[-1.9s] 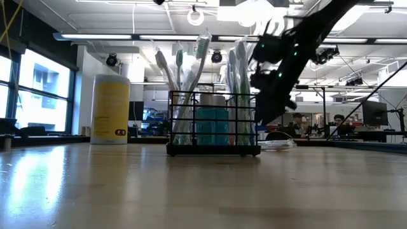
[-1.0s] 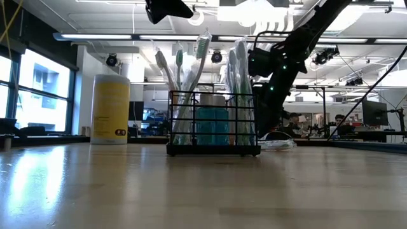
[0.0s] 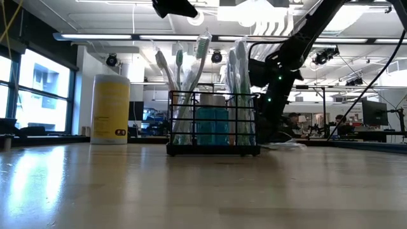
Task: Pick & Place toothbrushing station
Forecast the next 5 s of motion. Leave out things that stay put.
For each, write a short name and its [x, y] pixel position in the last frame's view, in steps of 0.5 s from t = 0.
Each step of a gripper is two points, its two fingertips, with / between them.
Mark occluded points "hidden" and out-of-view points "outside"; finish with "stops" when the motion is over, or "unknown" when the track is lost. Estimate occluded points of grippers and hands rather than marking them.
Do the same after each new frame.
green toothbrush in clear wrapper: [272, 145] [285, 99] [295, 42] [296, 5] [290, 5] [274, 4] [237, 8] [200, 12] [178, 23] [179, 47] [179, 71]
purple toothbrush in clear wrapper: [277, 146] [290, 146] [296, 146] stops
robot's left gripper: [196, 15]/outside [196, 16]/outside [223, 4]/outside outside outside outside outside outside outside [171, 2]/[172, 2] [180, 44]/[180, 44]
robot's right gripper: [267, 154]/[267, 154] [276, 109]/[276, 109] [275, 7]/[275, 7] outside outside outside outside outside/[289, 3] outside/[299, 9] stops

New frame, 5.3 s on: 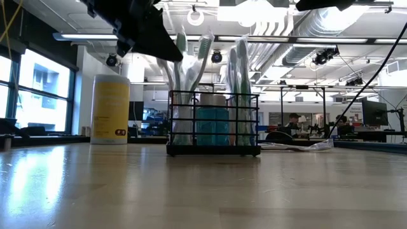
purple toothbrush in clear wrapper: [296, 146] [296, 146] [296, 146] [296, 146] [296, 146] [296, 146] [288, 147] [286, 147] [296, 135] [317, 90] [329, 19]
robot's left gripper: [180, 57]/[180, 57] [181, 65]/[182, 65] [186, 44]/[190, 41] [198, 2]/outside [198, 3]/outside [192, 14]/[194, 8] [191, 16]/[193, 10] [190, 19]/[193, 13] [188, 26]/[189, 21] outside outside
robot's right gripper: outside/[298, 9] outside/[298, 10] outside/[298, 11] [317, 64]/[324, 63] [299, 102]/[299, 100] [302, 138]/[303, 137] [306, 160]/[306, 158] [302, 158]/[302, 158] [305, 149]/[305, 149] [327, 110]/[328, 110] [346, 34]/[346, 34]

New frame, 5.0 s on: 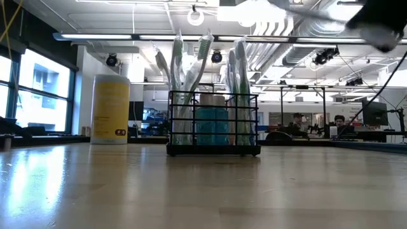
purple toothbrush in clear wrapper: [329, 19] hidden hidden hidden hidden hidden [356, 0] [356, 0] [356, 1] [355, 2] [354, 4]
robot's left gripper: outside outside outside outside outside outside/[336, 4] outside/[329, 19] outside/[328, 19] outside/[322, 27] outside/[319, 25] [317, 12]/[316, 17]
robot's right gripper: [346, 34]/[346, 34] outside outside outside outside outside outside outside outside outside outside

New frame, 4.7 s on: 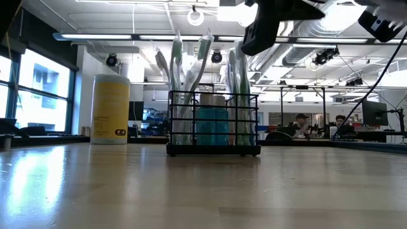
purple toothbrush in clear wrapper: [355, 3] [354, 4] hidden hidden hidden hidden hidden hidden hidden hidden [259, 56]
robot's left gripper: [325, 2]/[320, 18] [315, 20]/[313, 26] outside outside outside outside outside outside outside [192, 20]/[199, 7] [182, 27]/[190, 16]
robot's right gripper: outside outside outside outside outside outside outside outside outside [272, 2]/[272, 3] [262, 27]/[262, 27]

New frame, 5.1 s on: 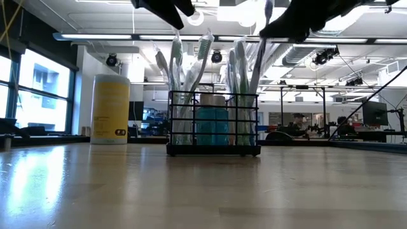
purple toothbrush in clear wrapper: [259, 56] [252, 86] [251, 90] stops
robot's left gripper: [182, 28]/[190, 16] [180, 24]/[188, 11] [177, 22]/[184, 8] [148, 14]/[152, 5] [107, 2]/outside outside [78, 5]/[78, 5] [64, 45]/[63, 45] [51, 58]/[51, 58] [45, 57]/[44, 57] [53, 50]/[53, 50]
robot's right gripper: [260, 33]/[260, 34] [251, 70]/[251, 70] [250, 73]/[250, 76] [272, 29]/[267, 40] [318, 36]/[317, 36] [330, 39]/[330, 39] [336, 36]/[336, 36] [339, 33]/[338, 33] [341, 60]/[341, 61] [340, 59]/[340, 59] [337, 46]/[337, 46]

